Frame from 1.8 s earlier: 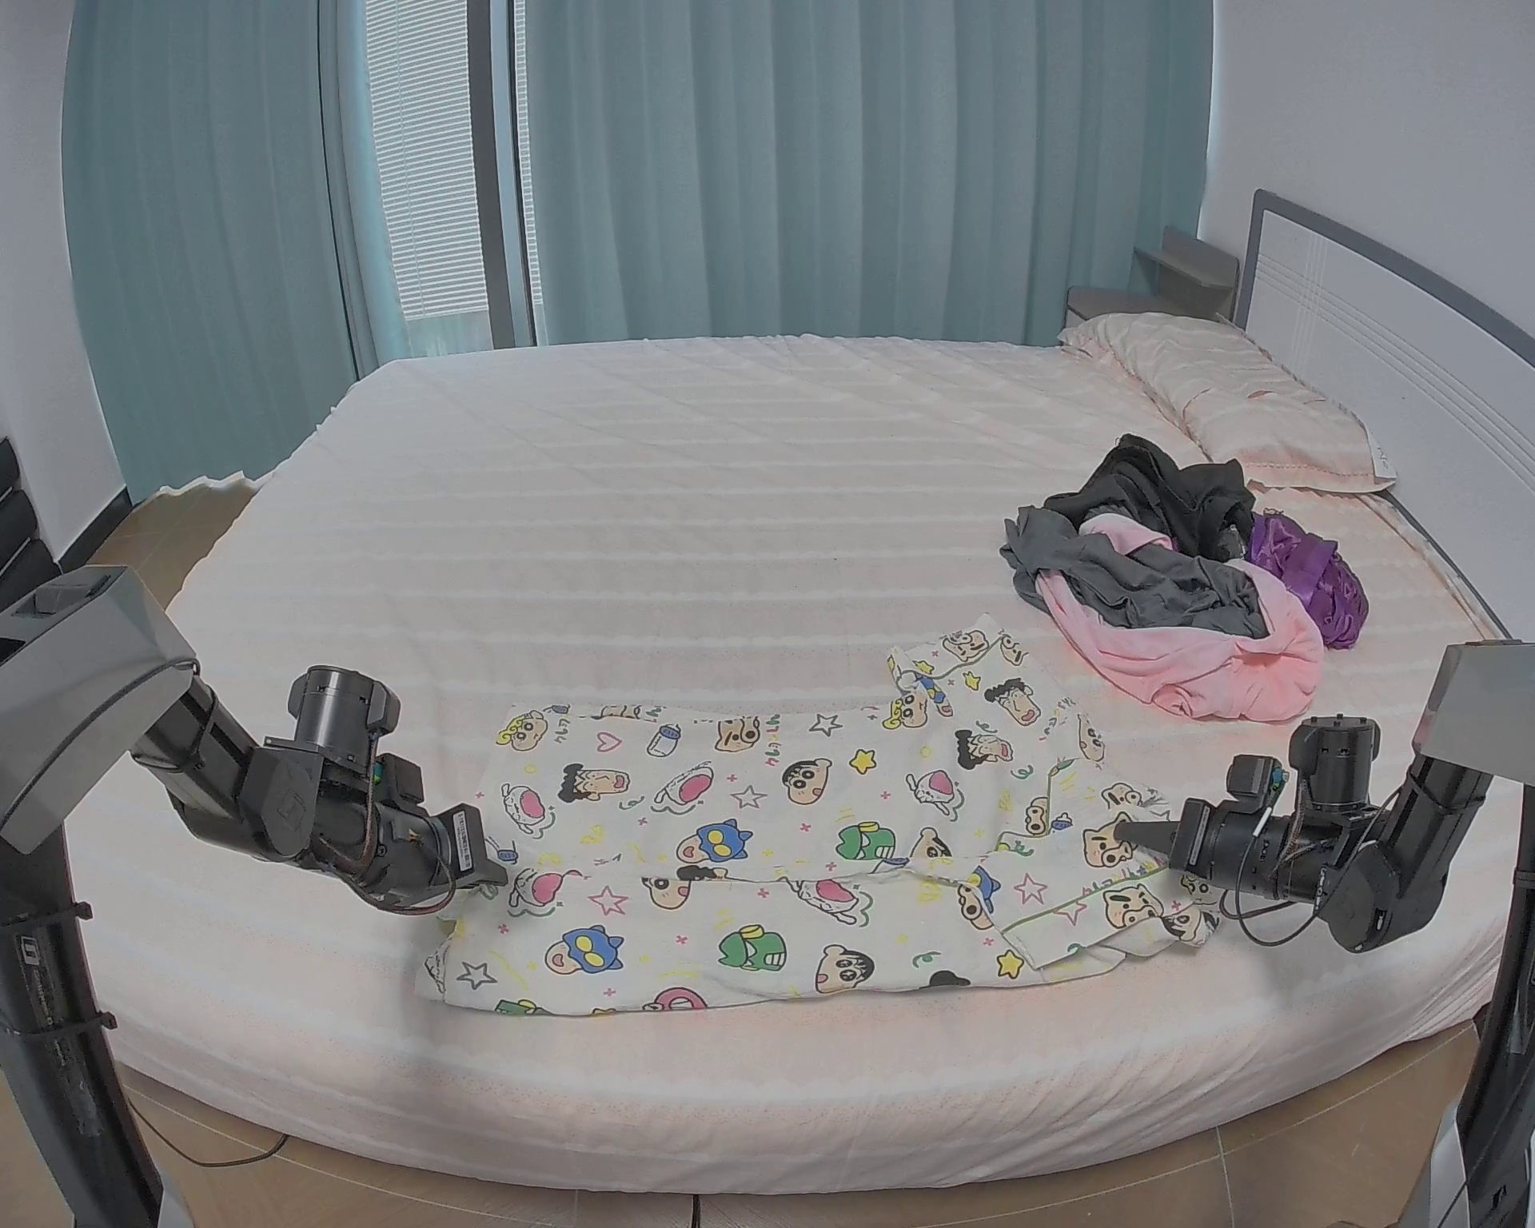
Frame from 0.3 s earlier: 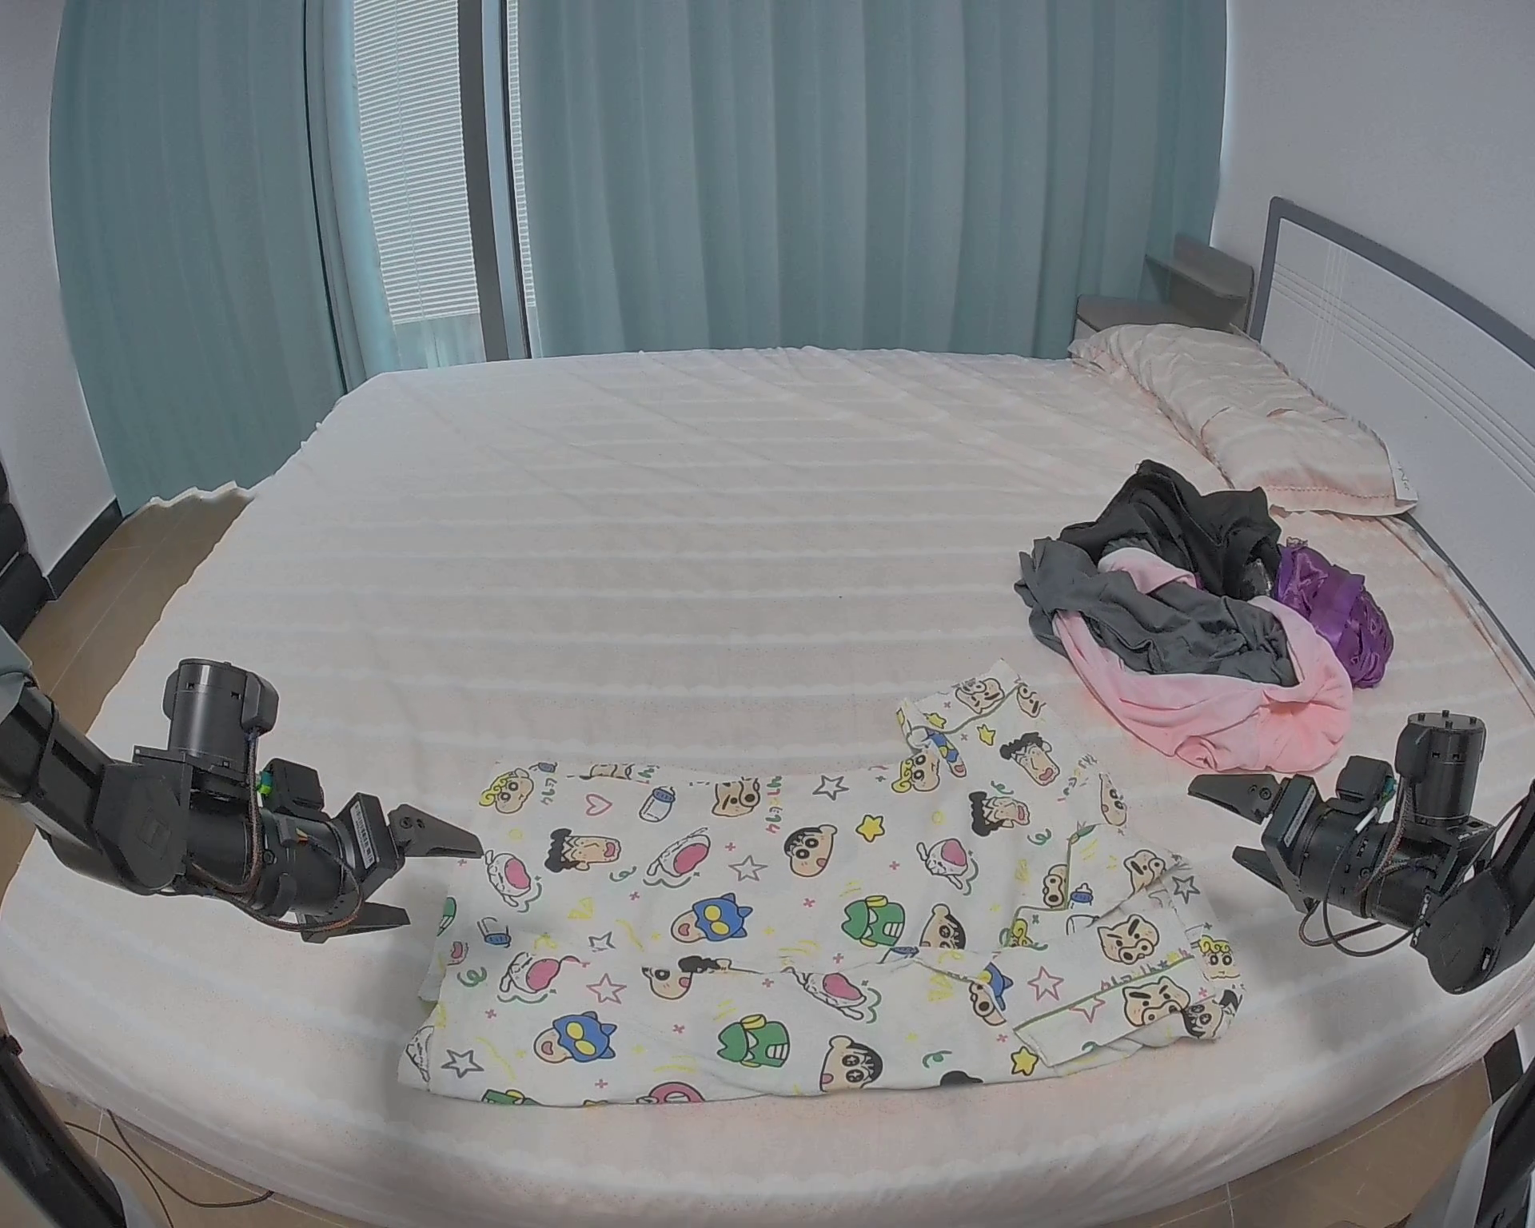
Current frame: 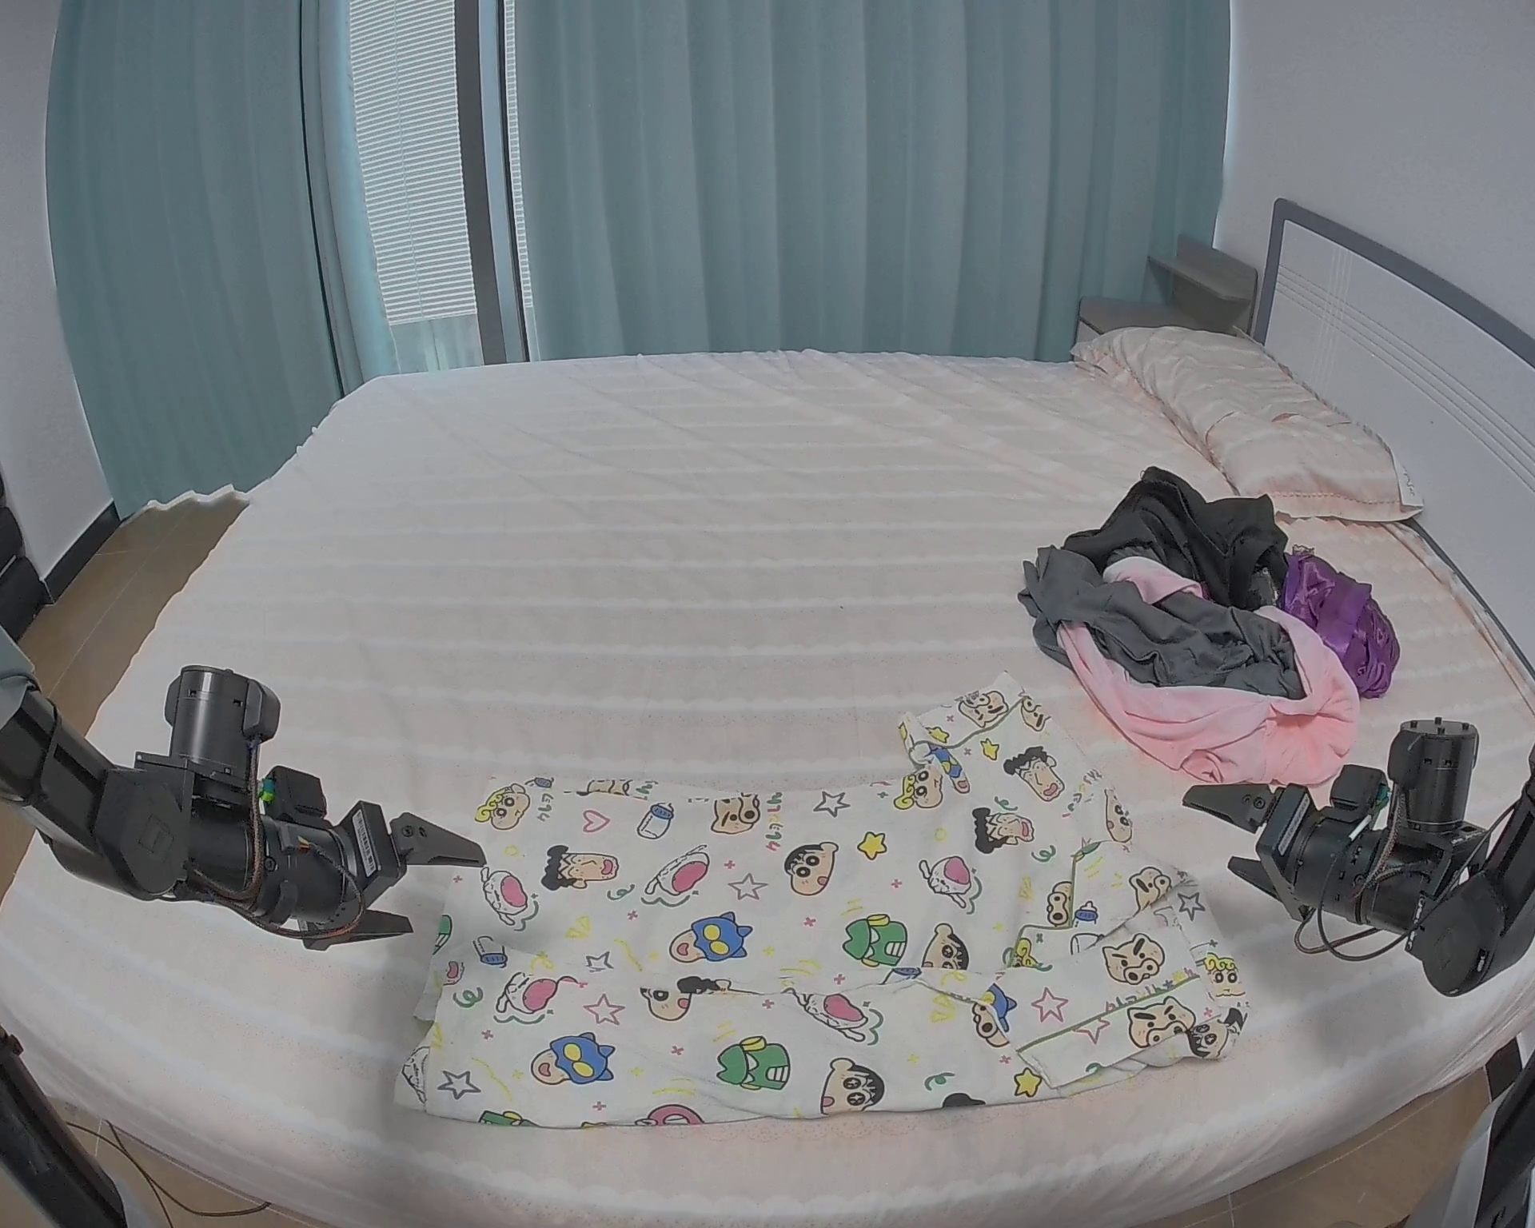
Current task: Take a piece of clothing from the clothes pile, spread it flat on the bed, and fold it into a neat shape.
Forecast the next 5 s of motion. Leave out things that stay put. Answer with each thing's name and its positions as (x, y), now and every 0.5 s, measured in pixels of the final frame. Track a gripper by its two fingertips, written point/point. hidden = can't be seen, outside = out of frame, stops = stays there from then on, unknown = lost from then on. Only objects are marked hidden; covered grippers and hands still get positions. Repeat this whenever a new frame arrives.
white cartoon-print shirt: (837, 943) (859, 945) (875, 950) (875, 950) (878, 981) stops
robot's left gripper: (407, 924)/(480, 859) (406, 924)/(476, 859) (410, 919)/(476, 848) (411, 921)/(478, 850) (412, 925)/(479, 854) (416, 928)/(484, 858) (419, 931)/(487, 861) (410, 888)/(482, 820) (468, 806)/(537, 743) (501, 828)/(572, 776) (535, 819)/(550, 808)
robot's right gripper: (1190, 796)/(1232, 862) (1184, 801)/(1227, 865) (1183, 801)/(1226, 865) (1183, 802)/(1226, 866) (1182, 802)/(1225, 867) (1183, 801)/(1226, 866) (1183, 800)/(1226, 865) (1181, 801)/(1224, 865) (1157, 815)/(1205, 874) (1147, 822)/(1196, 879) (1143, 821)/(1192, 878)

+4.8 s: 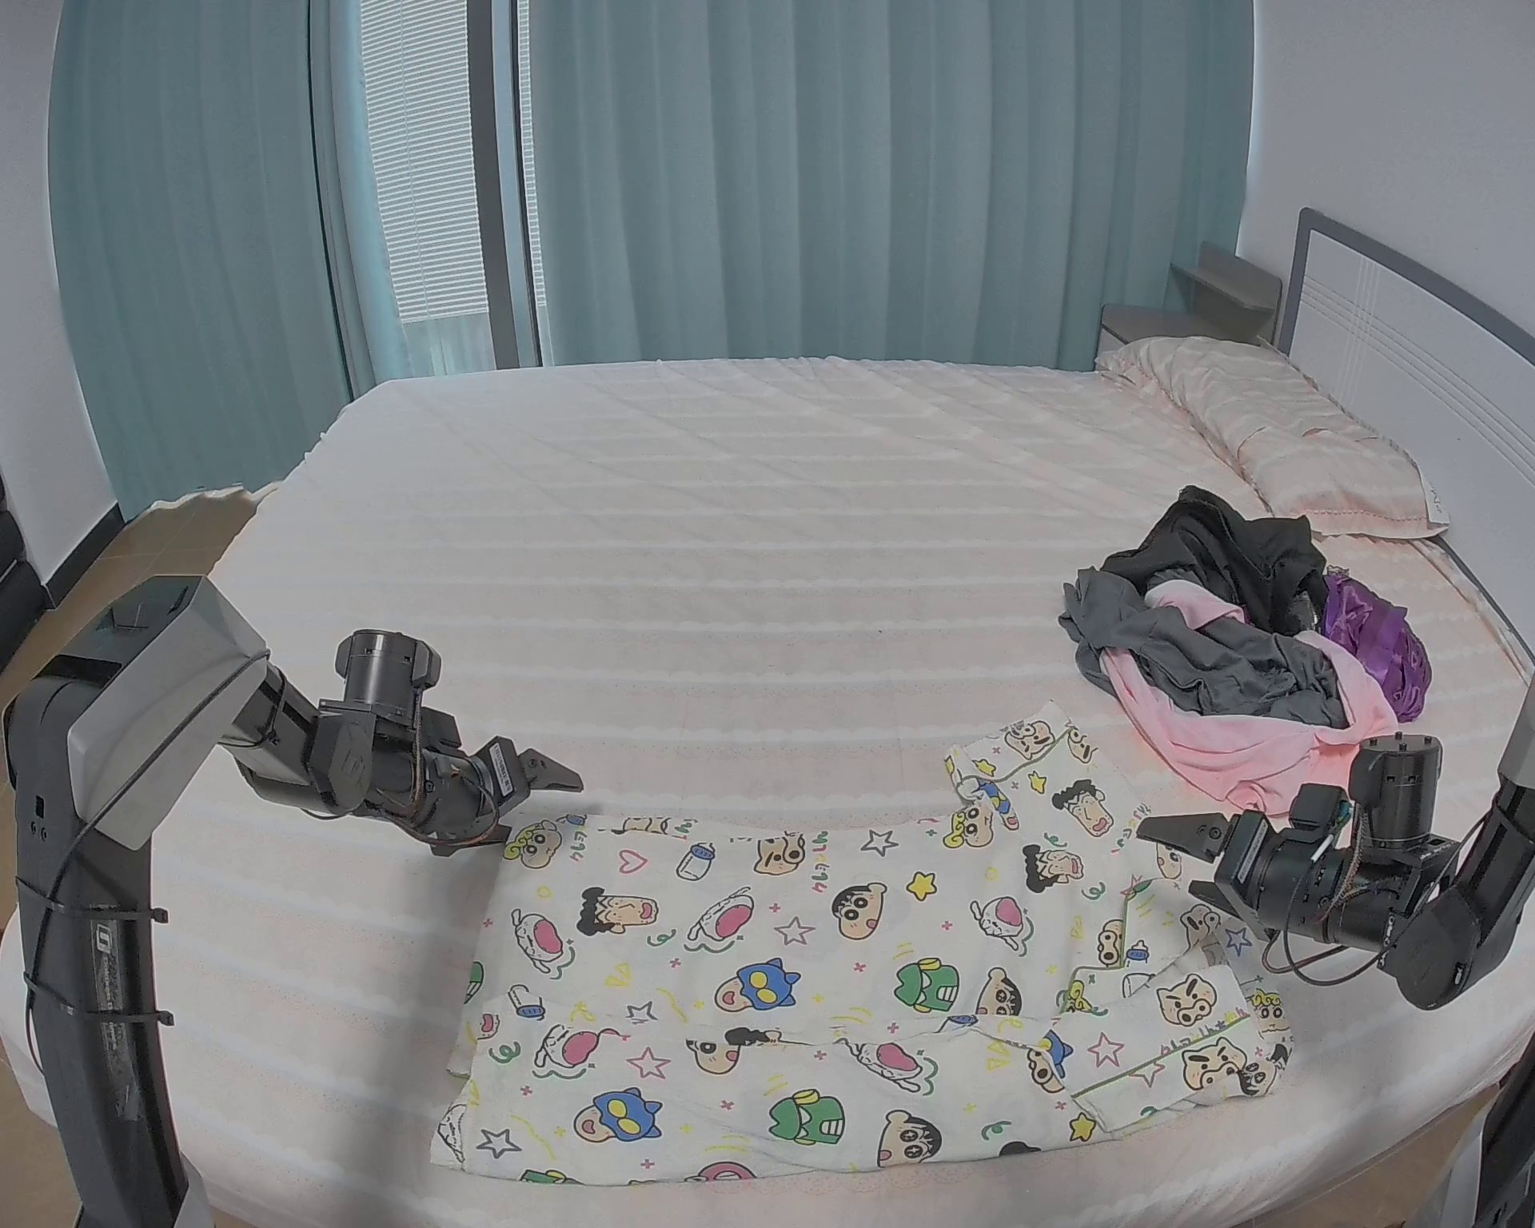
white cartoon-print shirt: (878, 988) (871, 981) (865, 973) (862, 968) (859, 964) (857, 960) (856, 961) (855, 964) (854, 966) (853, 991) (853, 1018)
robot's left gripper: (515, 835)/(580, 789) (530, 802)/(534, 800) (514, 772)/(519, 769) (513, 764)/(517, 761) (510, 764)/(514, 761) (502, 763)/(506, 760) (491, 750)/(495, 747) (489, 766)/(493, 764) (477, 789)/(482, 787) (464, 829)/(469, 827) (449, 899)/(454, 898)
robot's right gripper: (1144, 827)/(1193, 884) (1134, 784)/(1184, 842) (1084, 725)/(1151, 775) (1060, 734)/(1133, 774) (1081, 773)/(1089, 777) (1106, 750)/(1109, 752) (1120, 726)/(1123, 728) (1119, 734)/(1122, 737) (1134, 746)/(1137, 749) (1153, 795)/(1156, 797) (1179, 866)/(1181, 867)

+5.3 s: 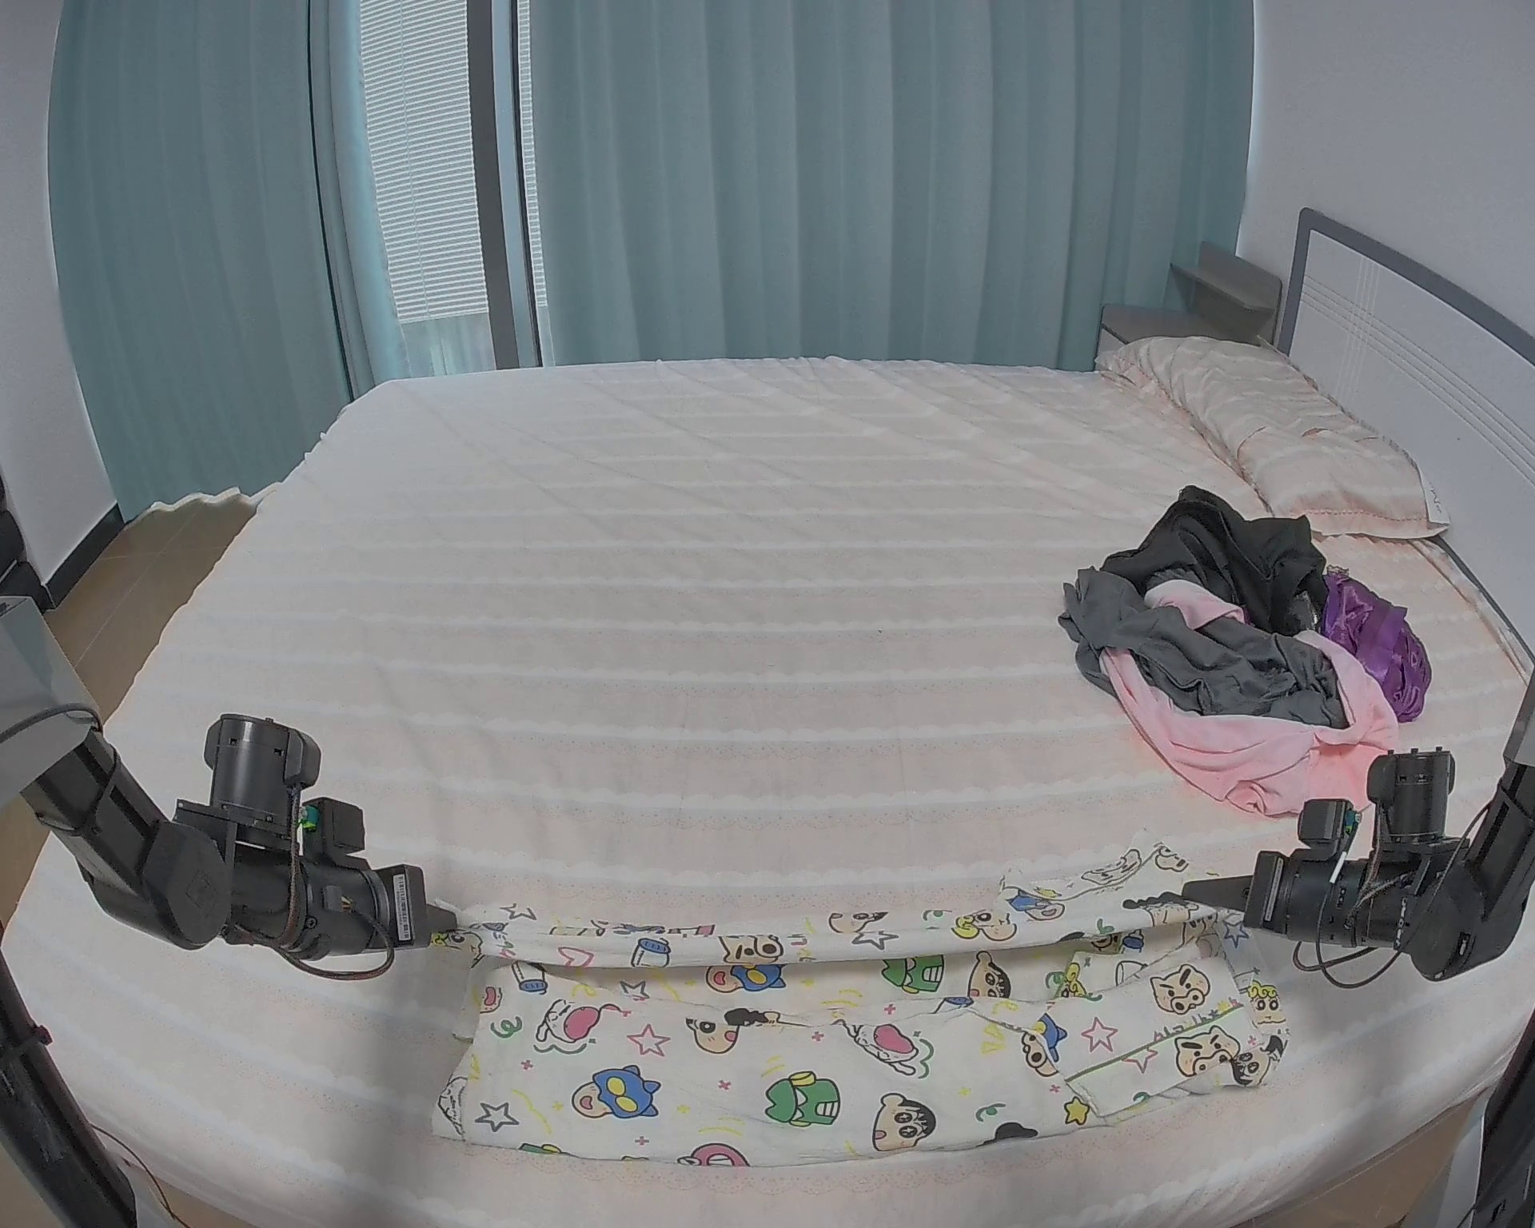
robot's left gripper: (444, 921)/(449, 920) (451, 969)/(456, 968) (432, 1004)/(479, 999) (399, 1030)/(477, 1011) (398, 1037)/(465, 995) stops
robot's right gripper: (1189, 888)/(1192, 889) (1192, 932)/(1195, 932) (1186, 958)/(1197, 959) (1200, 925)/(1250, 952) (1178, 907)/(1232, 941) (1192, 951)/(1195, 953) (1210, 970)/(1213, 971) (1205, 920)/(1264, 948) (1140, 831)/(1206, 869) (1049, 855)/(1122, 901) (1080, 865)/(1150, 911)

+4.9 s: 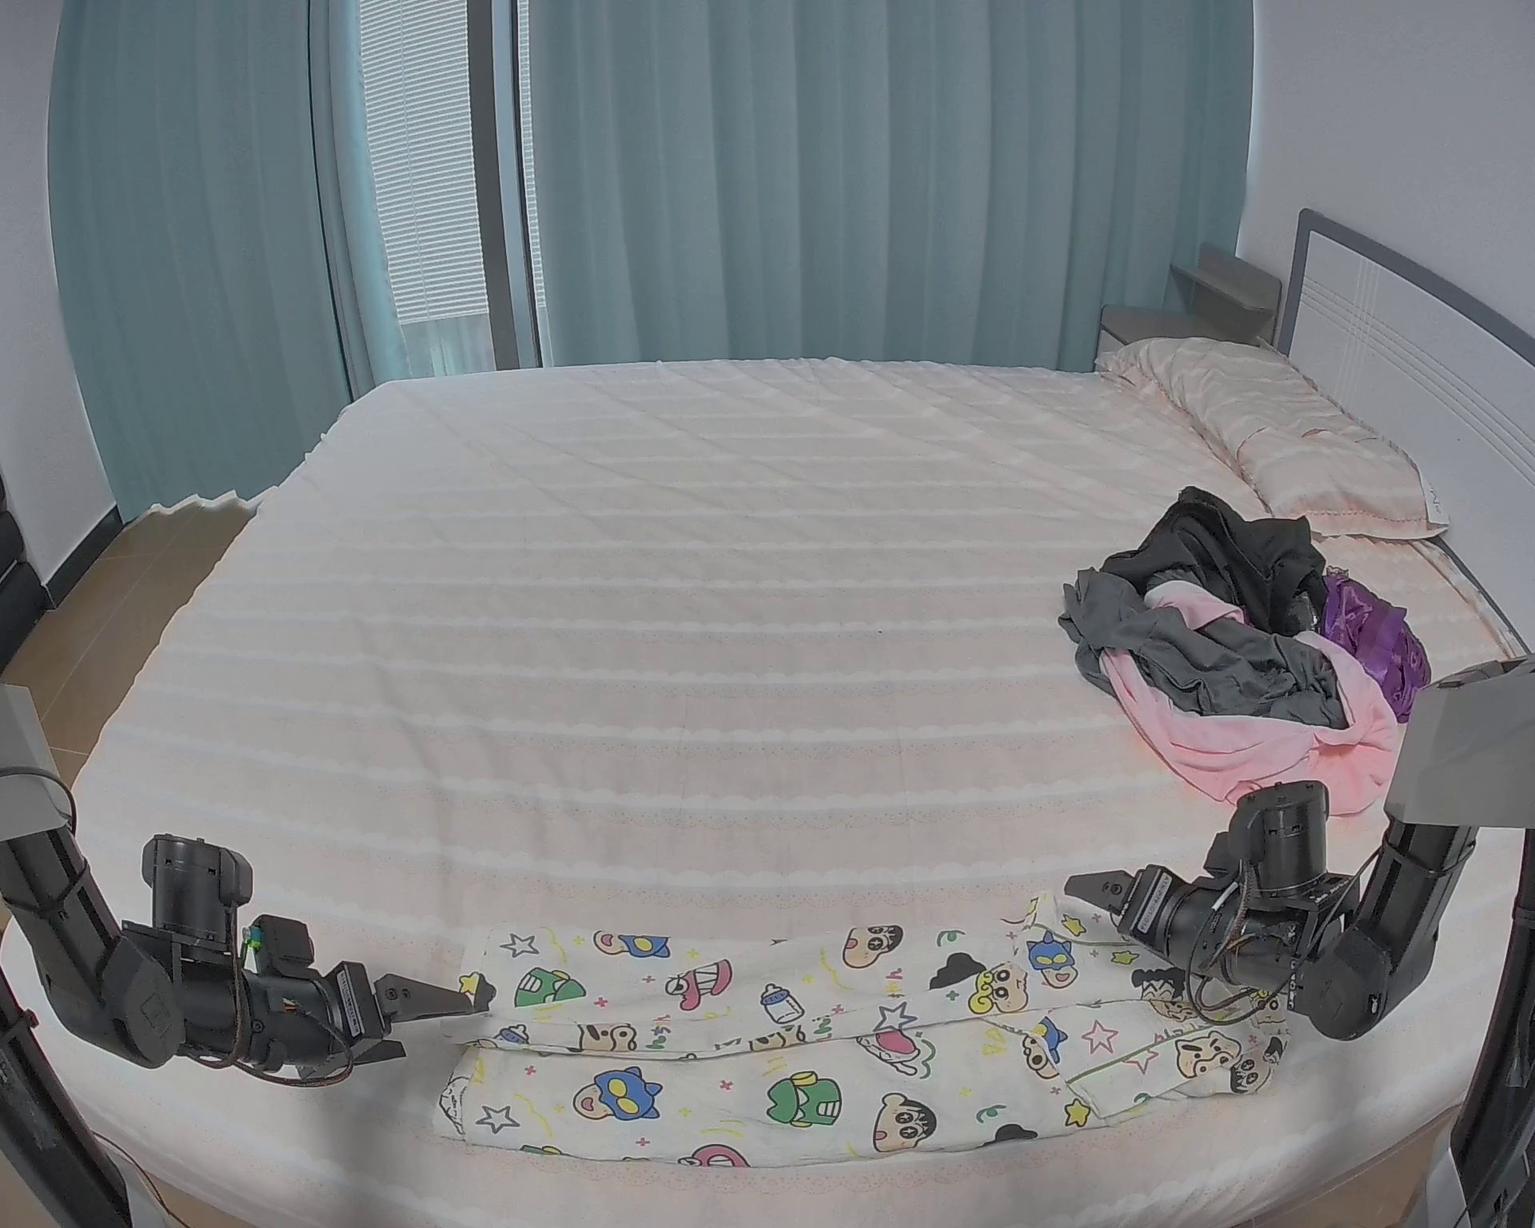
white cartoon-print shirt: (868, 1031) (868, 1031) (868, 1031) (868, 1031) (868, 1031) (868, 1031) (868, 1031) (868, 1031) (863, 1029) (846, 1019) (829, 1005)
robot's left gripper: (400, 1047)/(467, 1005) (398, 1023)/(461, 970) (451, 1006)/(515, 914) (505, 1051)/(583, 962) (519, 1089)/(606, 1011) (530, 1024)/(562, 988) (537, 1004)/(542, 999) (540, 984)/(545, 979) (531, 918)/(536, 914) (555, 835)/(561, 832) (560, 758)/(566, 755)
robot's right gripper: (1074, 882)/(1146, 928) (1106, 832)/(1169, 884) (1108, 839)/(1168, 892) (1113, 842)/(1173, 895) (1114, 842)/(1173, 896) (1111, 845)/(1171, 898) (1103, 829)/(1167, 876) (1064, 924)/(1155, 945) (1047, 906)/(1145, 921) (1035, 937)/(1133, 951) (1032, 940)/(1128, 958)

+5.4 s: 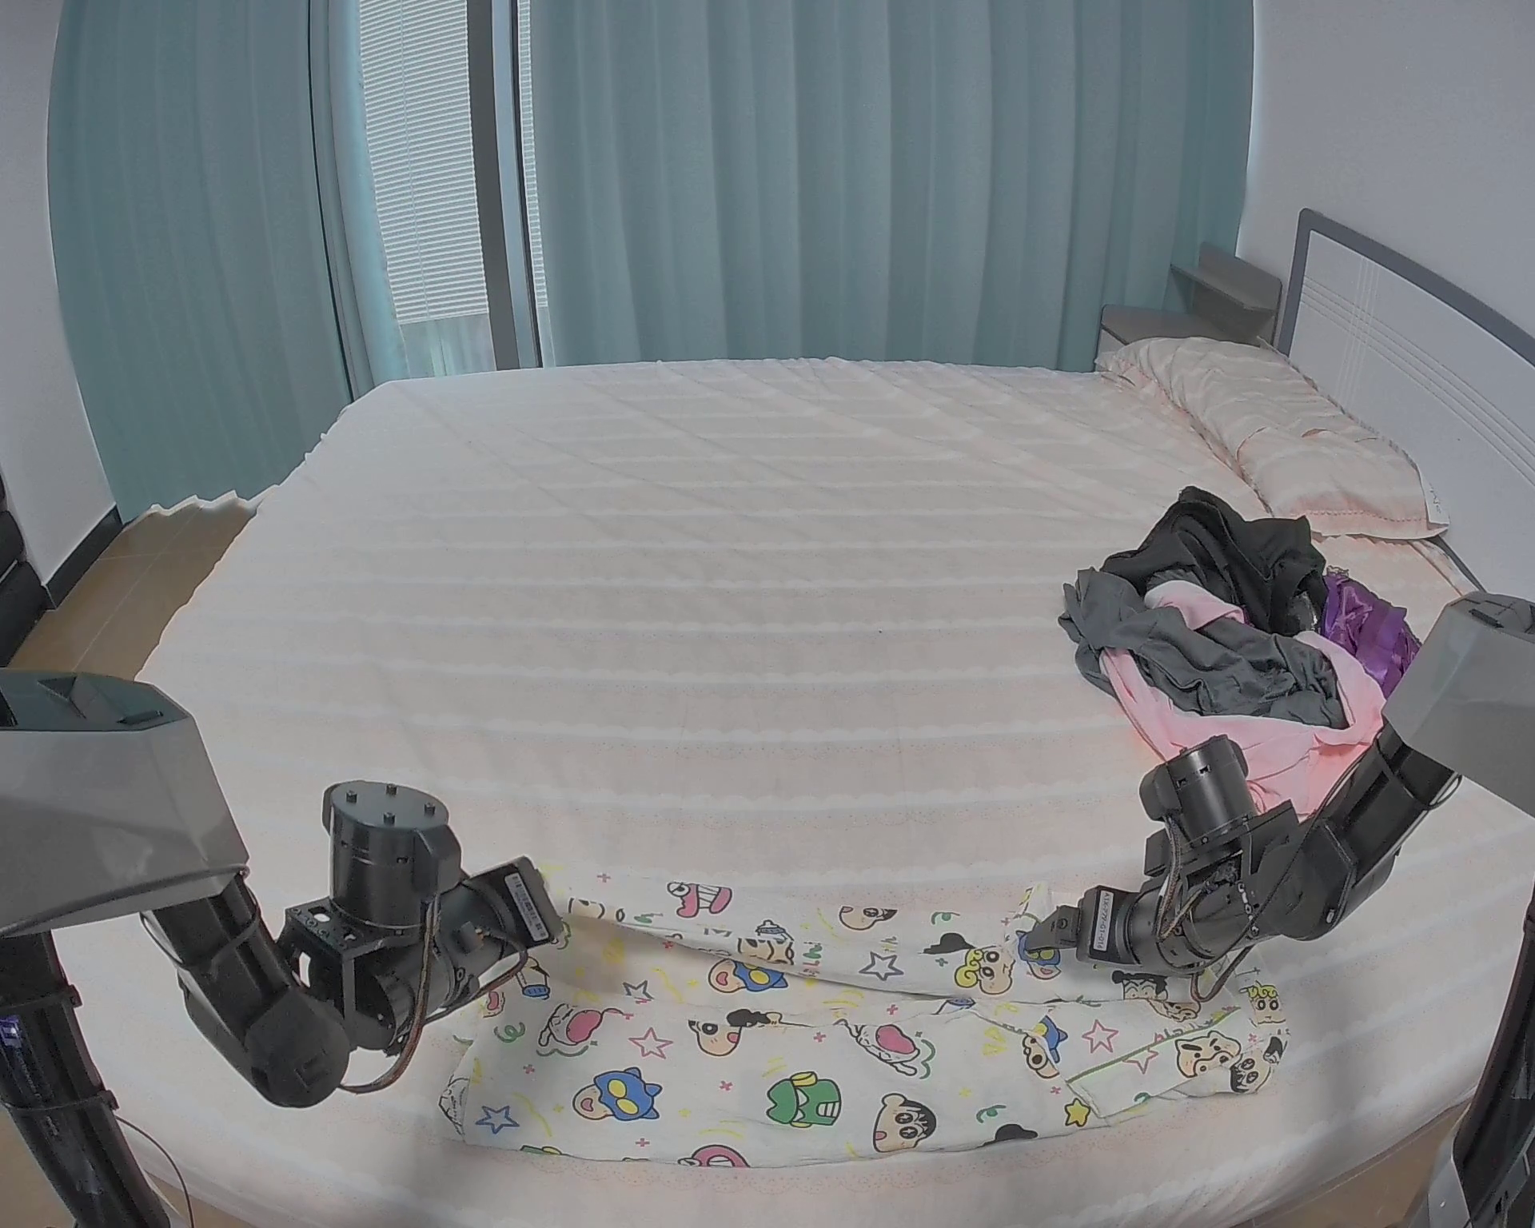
robot's left gripper: (528, 880)/(534, 878) (507, 972)/(513, 971) (476, 1007)/(532, 1000) (406, 925)/(504, 887) (442, 909)/(522, 853) (435, 917)/(506, 853) (434, 923)/(505, 859) (437, 935)/(509, 872) (443, 938)/(516, 876) (471, 950)/(544, 892) (461, 976)/(537, 924)
robot's right gripper: (1033, 943)/(1129, 961) (1035, 948)/(1132, 966) (1037, 948)/(1134, 966) (1064, 921)/(1161, 943) (1142, 918)/(1222, 950) (1169, 955)/(1242, 984) (1152, 939)/(1194, 960) (1185, 957)/(1189, 959) (1153, 946)/(1222, 980) stops

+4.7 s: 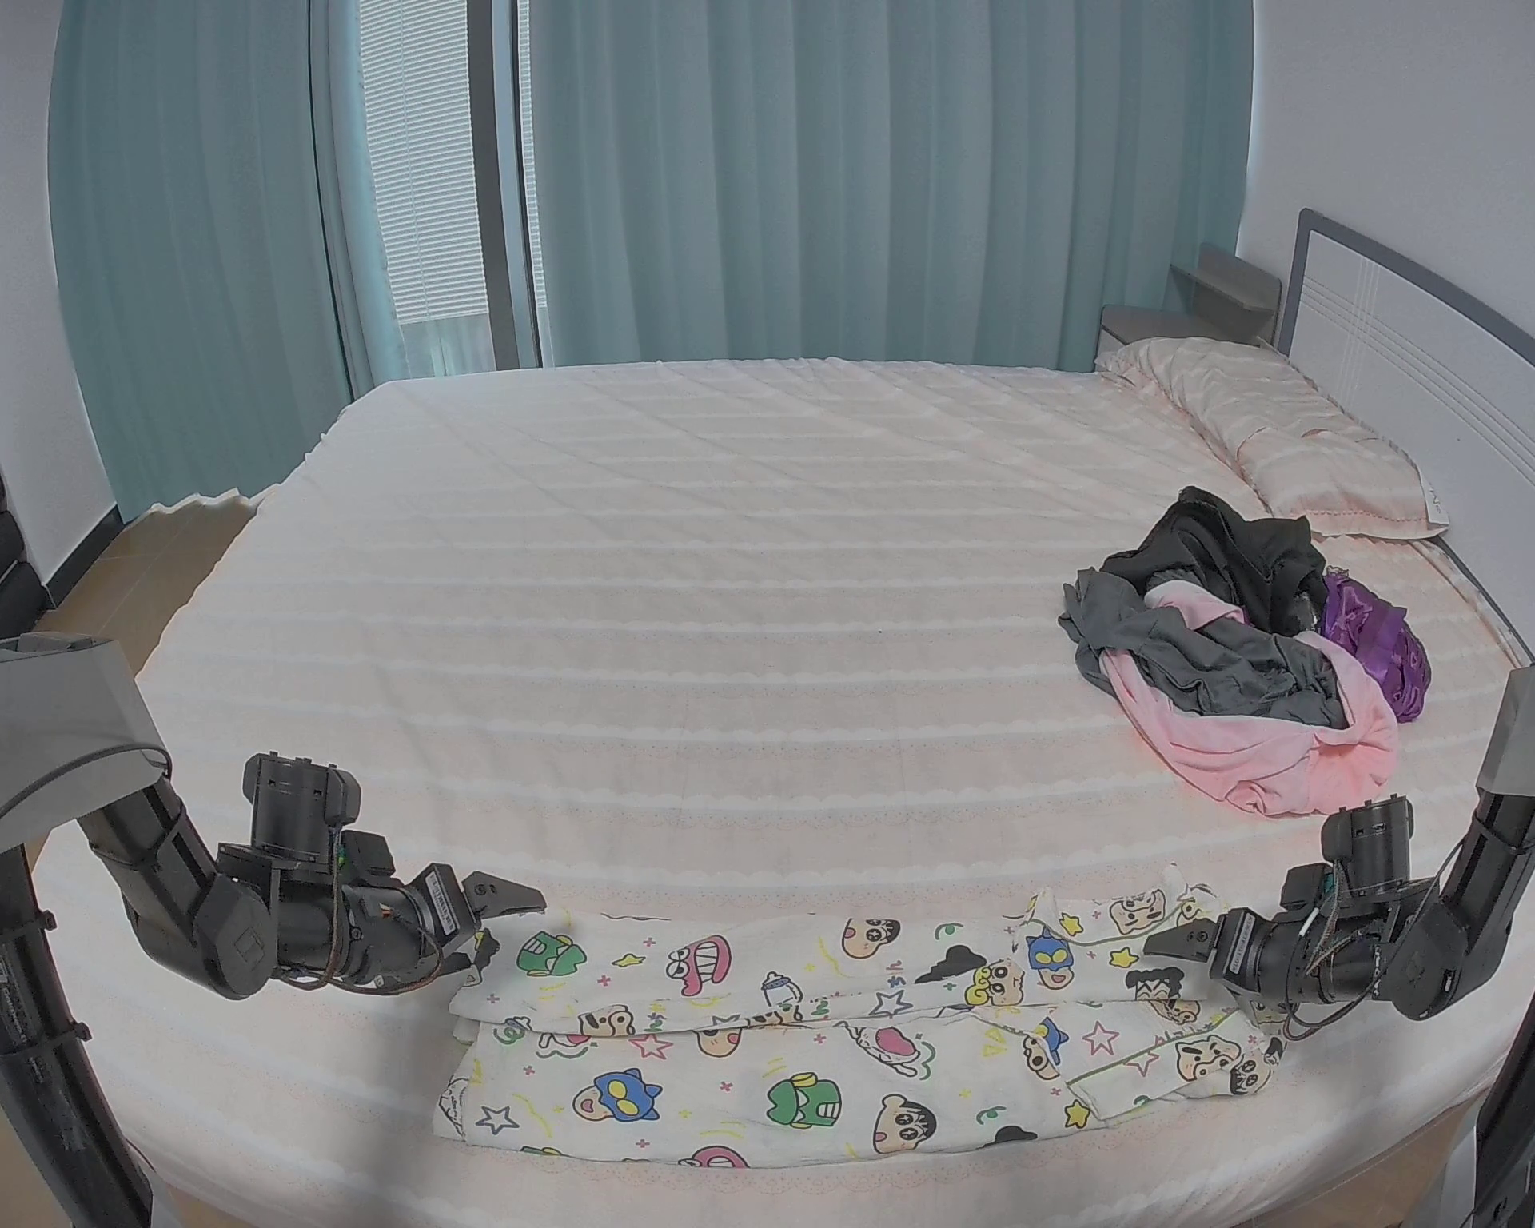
robot's left gripper: (469, 959)/(542, 903) (457, 979)/(534, 928) (460, 980)/(537, 929) (469, 981)/(547, 931) (499, 958)/(504, 955) (501, 952)/(505, 949) (501, 927)/(506, 923) (490, 888)/(494, 884) (490, 942)/(494, 939) (467, 972)/(515, 942) (429, 969)/(500, 915)
robot's right gripper: (1150, 945)/(1220, 981) (1151, 945)/(1221, 981) (1150, 947)/(1221, 983) (1150, 949)/(1220, 984) (1146, 946)/(1217, 982) (1157, 950)/(1193, 969) (1174, 915)/(1178, 917) (1173, 914)/(1177, 917) (1174, 943)/(1178, 945) (1162, 945)/(1190, 960) (1157, 916)/(1221, 955)

